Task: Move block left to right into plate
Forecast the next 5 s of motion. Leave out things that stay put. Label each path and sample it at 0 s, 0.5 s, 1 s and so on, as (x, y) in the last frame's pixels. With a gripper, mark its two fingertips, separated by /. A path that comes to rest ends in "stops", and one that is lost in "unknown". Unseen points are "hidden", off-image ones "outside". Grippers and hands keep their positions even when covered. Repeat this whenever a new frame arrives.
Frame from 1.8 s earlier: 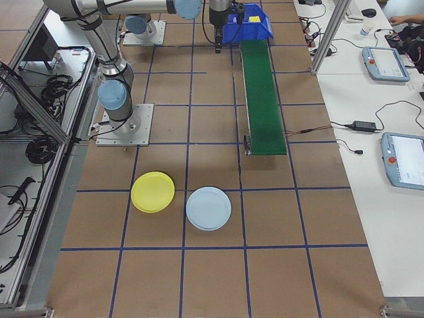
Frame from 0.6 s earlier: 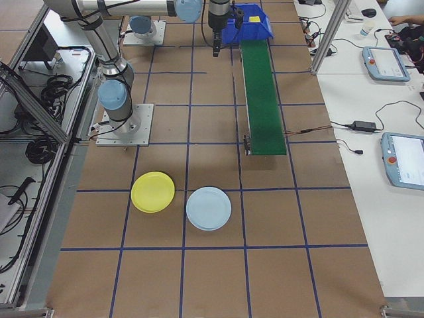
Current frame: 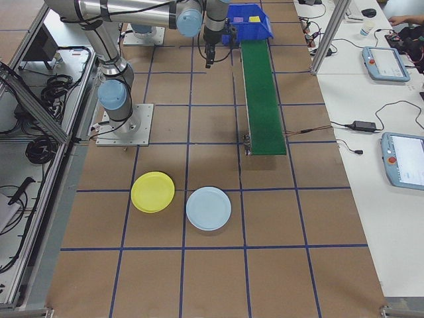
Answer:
robot's left gripper: outside outside outside/(251, 4) (251, 2)/(252, 10) (248, 10)/(249, 17) (244, 14)/(245, 22) (243, 17)/(243, 25) (238, 25)/(237, 30) (237, 25)/(237, 26) (247, 1)/(247, 3) outside
robot's right gripper: (207, 54)/(208, 68) (199, 63)/(200, 76) (203, 60)/(204, 74) (206, 58)/(207, 71) stops

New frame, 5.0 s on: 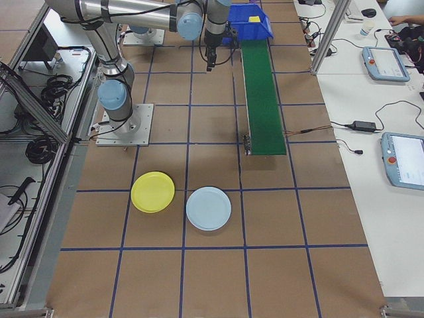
purple block: hidden hidden (258, 29) (258, 34) (258, 43) (258, 46) (259, 50) (259, 53) (260, 57) (260, 61) (261, 64)
yellow block: (254, 21) (254, 21) (254, 21) (254, 21) (254, 21) (254, 21) (254, 21) (255, 20) (255, 15) (256, 11) (257, 8)
robot's left gripper: outside (258, 14)/(258, 15) (258, 30)/(258, 31) (256, 31)/(255, 37) (255, 27)/(255, 33) (257, 7)/(257, 16) (259, 2)/(259, 11) (261, 10)/(262, 19) (259, 20)/(260, 26) (257, 22)/(257, 24) outside/(260, 2)

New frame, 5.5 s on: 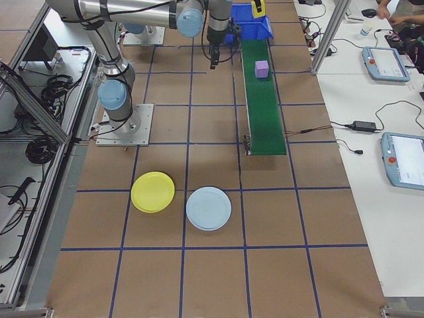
purple block: (262, 69) (262, 73) (263, 77) (263, 82) (264, 87) (265, 91) (266, 96) (266, 101) (267, 106) (267, 111) (268, 115)
yellow block: (258, 9) (260, 26) (261, 43) (262, 49) (262, 52) hidden hidden hidden hidden hidden hidden
robot's left gripper: (260, 10)/(260, 12) (261, 31)/(263, 38) (260, 34)/(262, 41) (255, 16)/(257, 25) outside outside stops
robot's right gripper: (211, 54)/(213, 68) (212, 56)/(213, 70) (213, 59)/(213, 73) (219, 68)/(220, 83) (238, 76)/(239, 92) (249, 86)/(251, 102) (260, 94)/(263, 111) (261, 94)/(264, 110) (268, 98)/(271, 115) (272, 100)/(274, 116) (271, 112)/(271, 115)

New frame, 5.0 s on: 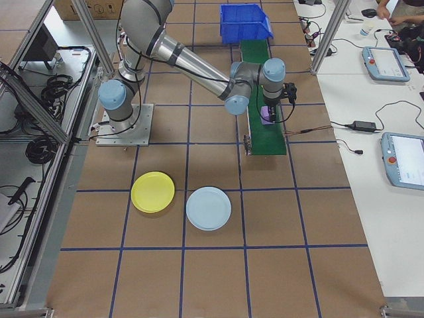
purple block: (268, 115) (268, 116) (248, 141) (226, 168) (204, 194) (201, 203) stops
yellow block: hidden (266, 83) (267, 87) (268, 92) (269, 96) (270, 101) (271, 106) (272, 112) (273, 117) (267, 120) (258, 124)
robot's right gripper: (271, 111)/(271, 115) (271, 115)/(271, 117) (258, 138)/(258, 140) (227, 180)/(227, 183) (209, 186)/(206, 204) (208, 188)/(204, 208) (225, 171)/(223, 191) (257, 128)/(257, 146) (262, 107)/(264, 123) (270, 115)/(272, 128) (273, 126)/(274, 130)

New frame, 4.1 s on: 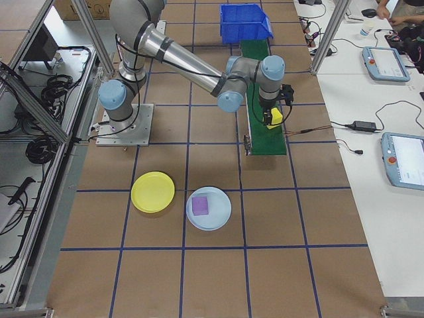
yellow block: (274, 118) (264, 121) (255, 125) (246, 128) (210, 155) (173, 181) (158, 185) (152, 186) stops
robot's right gripper: (264, 107)/(266, 124) (272, 120)/(273, 127) (271, 126)/(272, 129) (246, 127)/(247, 131) (213, 159)/(213, 164) (174, 178)/(172, 184) (162, 174)/(153, 194) (162, 172)/(154, 191) (189, 146)/(186, 164) (225, 100)/(227, 115) (226, 46)/(230, 59)

